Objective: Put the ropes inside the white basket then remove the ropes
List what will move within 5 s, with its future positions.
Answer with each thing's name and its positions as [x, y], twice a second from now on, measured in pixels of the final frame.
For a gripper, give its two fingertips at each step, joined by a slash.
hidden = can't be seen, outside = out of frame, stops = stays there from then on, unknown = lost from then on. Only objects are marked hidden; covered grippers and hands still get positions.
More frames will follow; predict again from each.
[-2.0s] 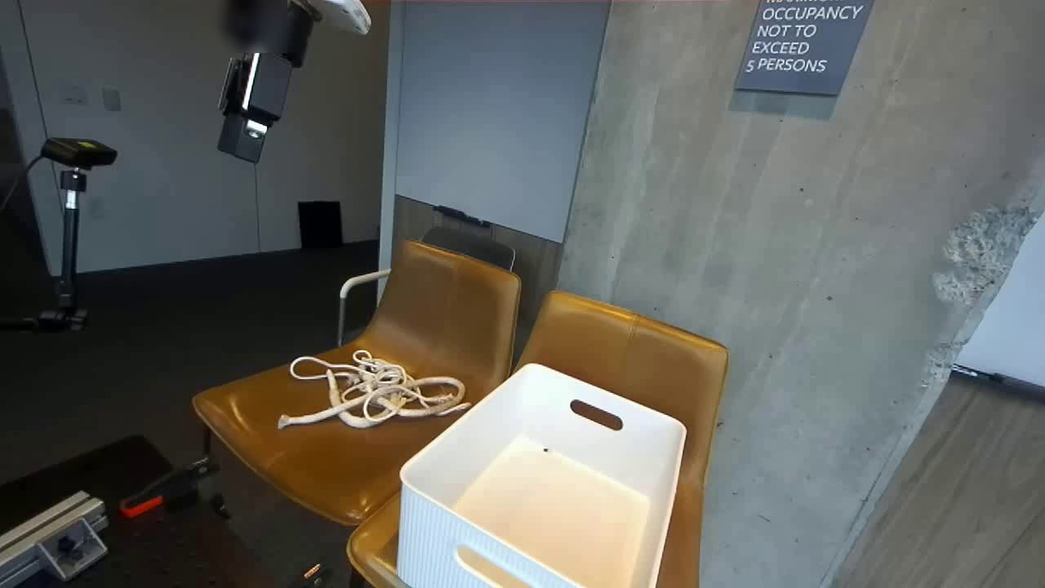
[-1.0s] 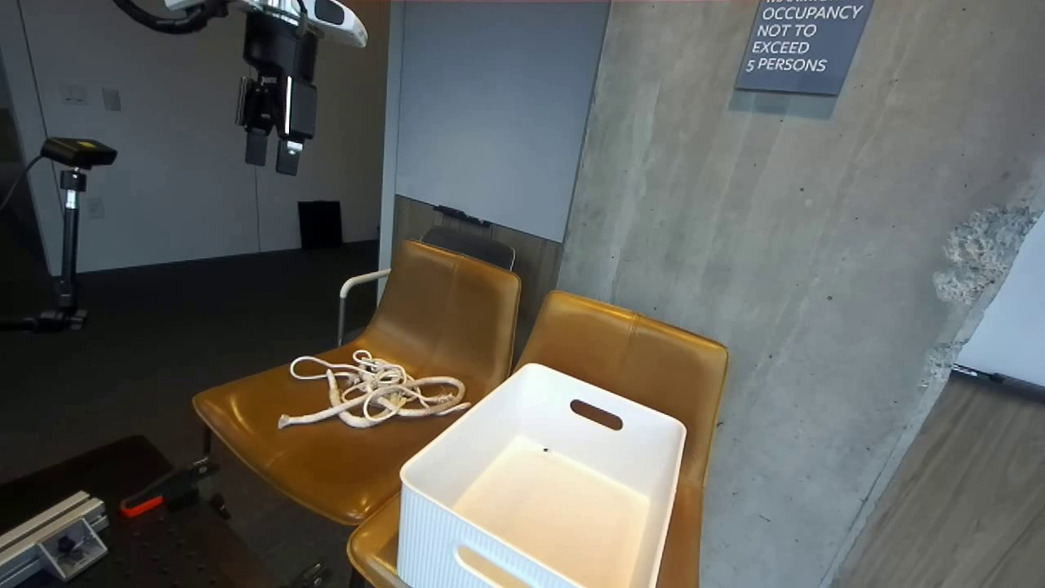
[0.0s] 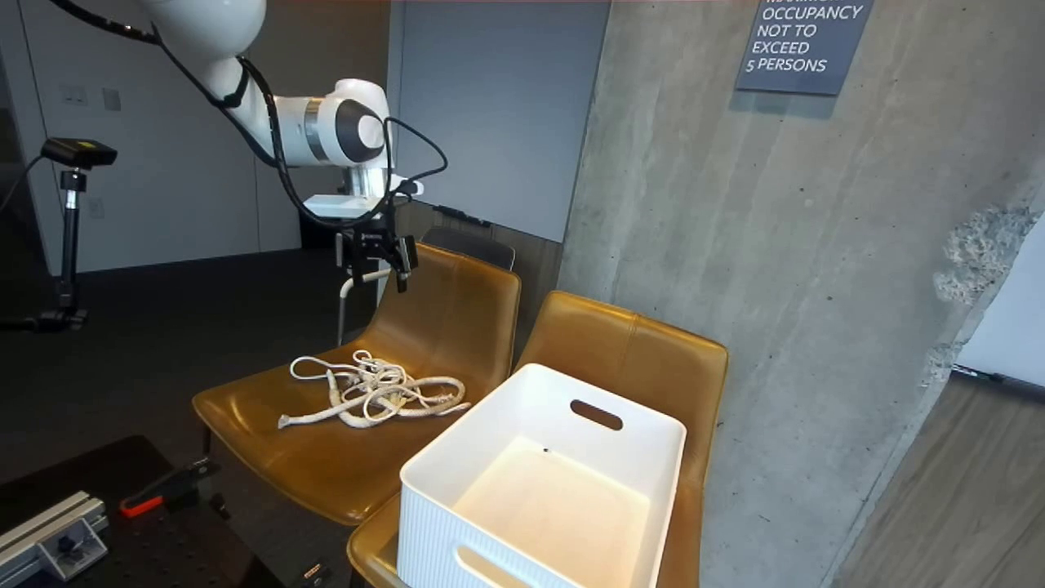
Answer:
bundle of white ropes: [377, 390] [377, 390] [377, 390] [377, 390] [377, 391] [377, 395] [376, 388] [384, 351] [427, 284] [496, 237] [549, 278]
gripper: [404, 291]/[364, 287] [436, 341]/[396, 339] [437, 363]/[398, 359] [425, 374]/[389, 365] [412, 395]/[375, 385] [404, 410]/[378, 405] [388, 394]/[384, 394] [395, 328]/[395, 328] [435, 241]/[435, 241] [514, 159]/[514, 159] [643, 131]/[643, 131]

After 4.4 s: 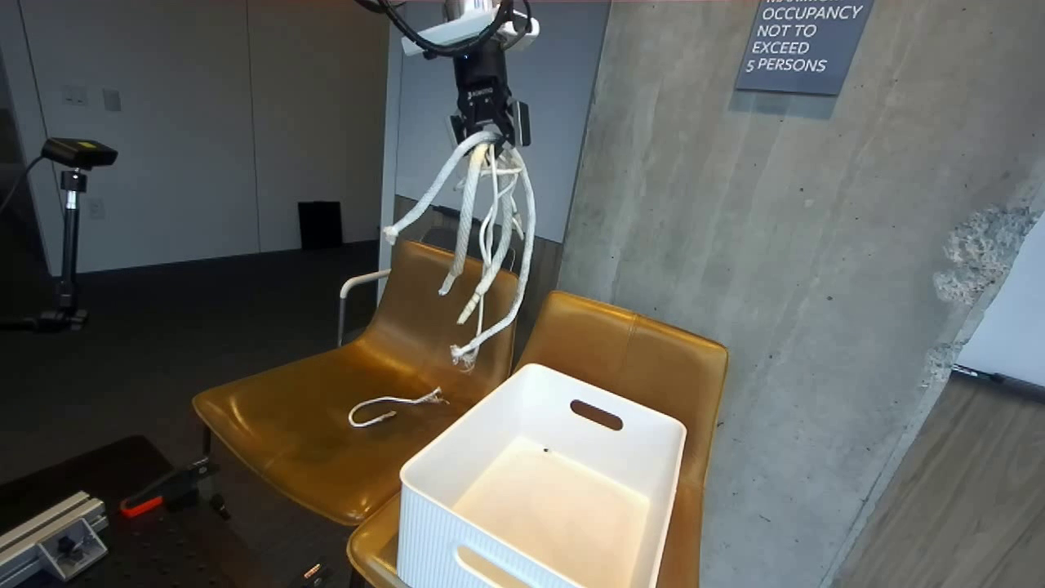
bundle of white ropes: [485, 229] [538, 270] [591, 311] [630, 358] [614, 423] [598, 488] [591, 518] stops
gripper: [495, 174]/[495, 174] [617, 123]/[617, 123] [650, 222]/[650, 222] [663, 301]/[663, 301] [647, 311]/[642, 310] [656, 325]/[609, 322] [571, 266]/[511, 265] [452, 266]/[404, 264] [400, 325]/[357, 323] [393, 385]/[353, 380] [402, 416]/[365, 409]

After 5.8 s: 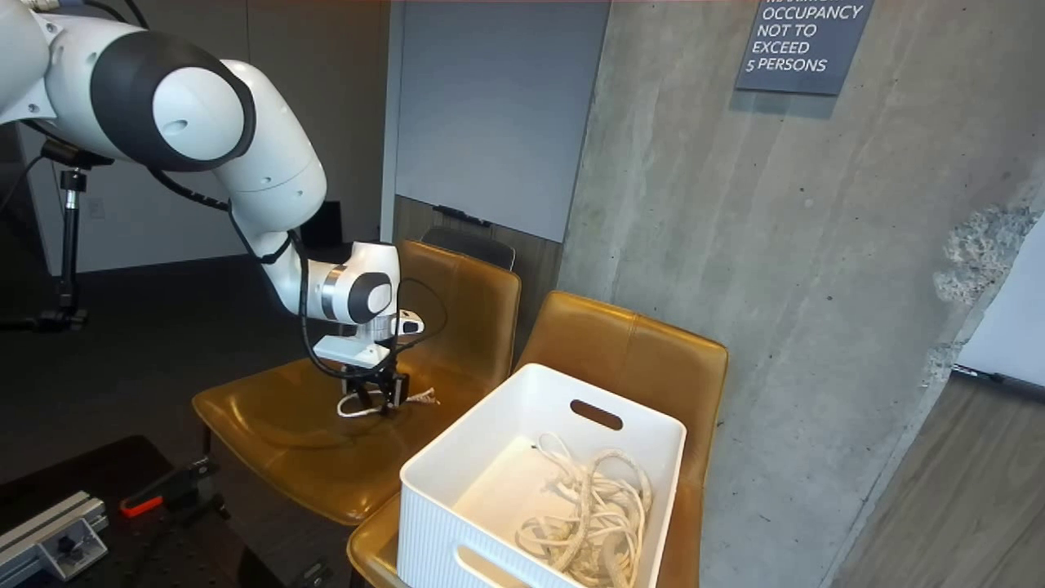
short thin white rope: [384, 403] [386, 401] [399, 385] [472, 372] [580, 367] [658, 365] [614, 377] [565, 409] [550, 474] [552, 520] [552, 521]
gripper: [387, 414]/[370, 410] [380, 417]/[379, 417] [405, 392]/[405, 392] [479, 330]/[479, 330] [596, 270]/[596, 270] [697, 293]/[697, 293] [659, 318]/[659, 318] [601, 351]/[601, 351] [596, 393]/[587, 392] [629, 370]/[585, 367] [608, 419]/[550, 413]

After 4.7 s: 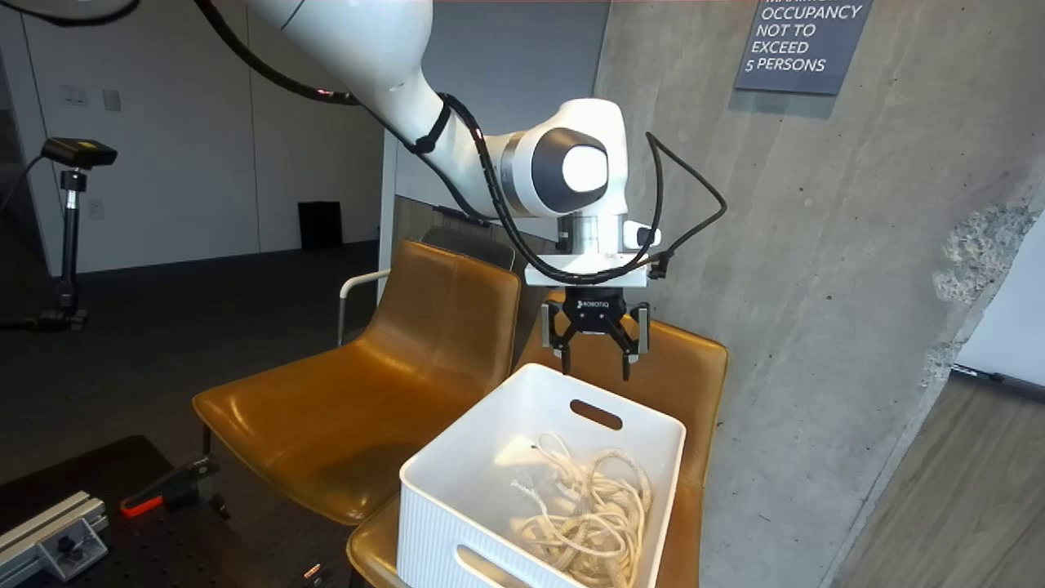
bundle of white ropes: [591, 518] [591, 518] [591, 518] [592, 523] [594, 528] [595, 524] [586, 482] [552, 396] [494, 298] [408, 252] [340, 250]
short thin white rope: [552, 521] [552, 521] [552, 521] [560, 529] [569, 534] [578, 519] [574, 447] [542, 323] [462, 206] [360, 153] [309, 147]
gripper: [626, 378]/[572, 374] [604, 446]/[547, 440] [593, 517]/[535, 515] [607, 551]/[549, 555] [599, 559]/[572, 561] [592, 537]/[590, 538] [592, 442]/[592, 442] [551, 307]/[551, 307] [481, 195]/[481, 195] [380, 137]/[380, 137] [309, 139]/[309, 139]

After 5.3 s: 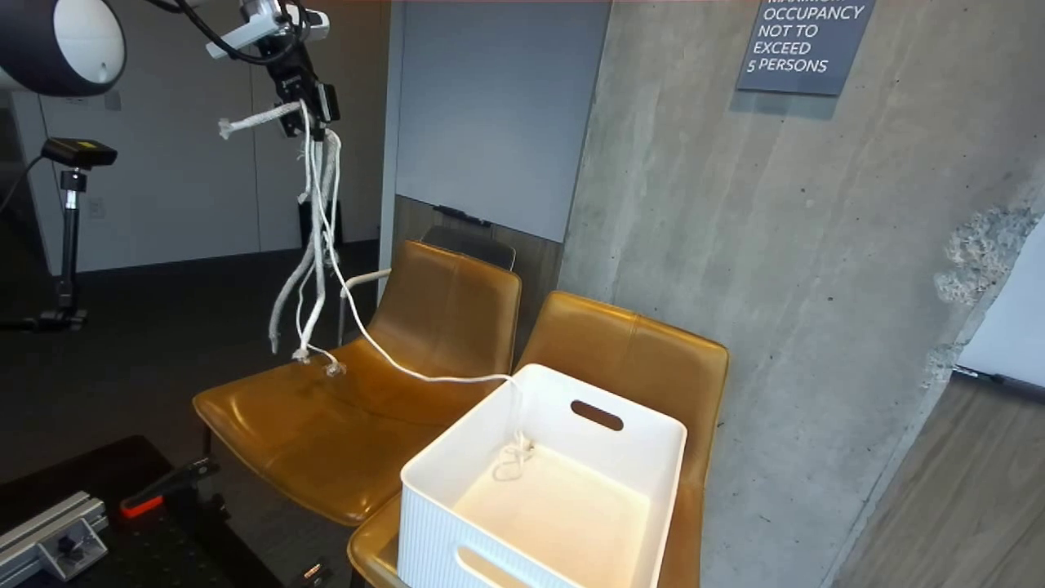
bundle of white ropes: [323, 258] [373, 258] [391, 261] [411, 265] [398, 288] [380, 318] [380, 345] [380, 372] [389, 394] stops
short thin white rope: [309, 155] [364, 159] [396, 160] [409, 159] [386, 177] [364, 224] [368, 288] [373, 353] [379, 392] stops
gripper: [325, 145]/[325, 145] [381, 151]/[381, 151] [408, 155]/[408, 155] [423, 146]/[423, 146] [401, 166]/[401, 166] [357, 205]/[357, 205] [352, 216]/[352, 216] [382, 218]/[372, 219] [403, 215]/[373, 220] [424, 224]/[378, 229] [454, 260]/[405, 264]

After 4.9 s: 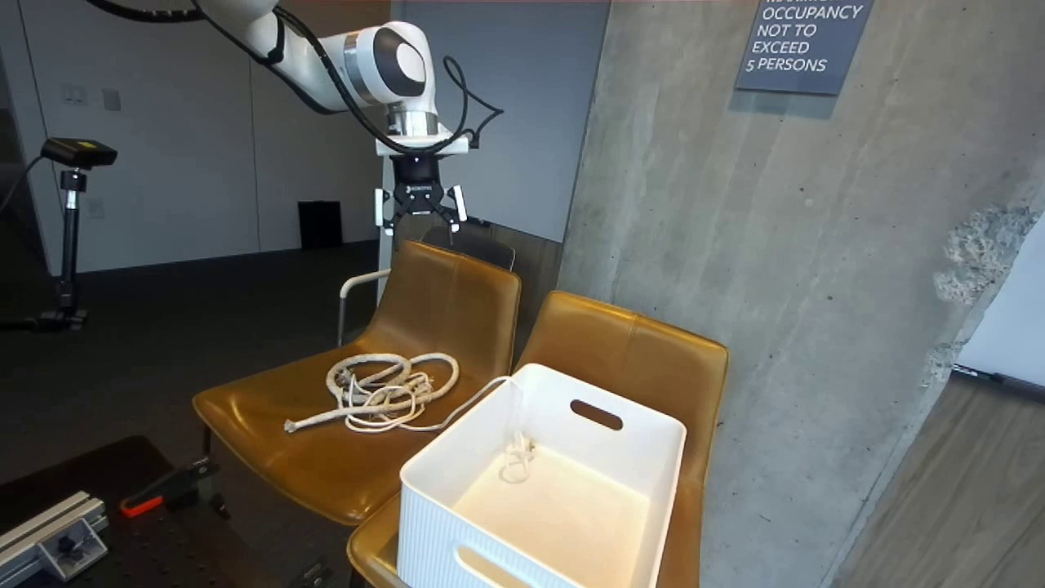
bundle of white ropes: [389, 394] [389, 394] [389, 394] [389, 394] [389, 394] [389, 393] [393, 387] [389, 374] [379, 370] [368, 366] [368, 367]
gripper: [452, 245]/[403, 250] [451, 305]/[405, 309] [482, 364]/[450, 374] [517, 371]/[505, 384] [523, 372]/[521, 376] [522, 366]/[521, 366] [453, 313]/[452, 313] [401, 255]/[400, 255] [353, 235]/[352, 235] [314, 229]/[313, 229] [348, 249]/[346, 249]

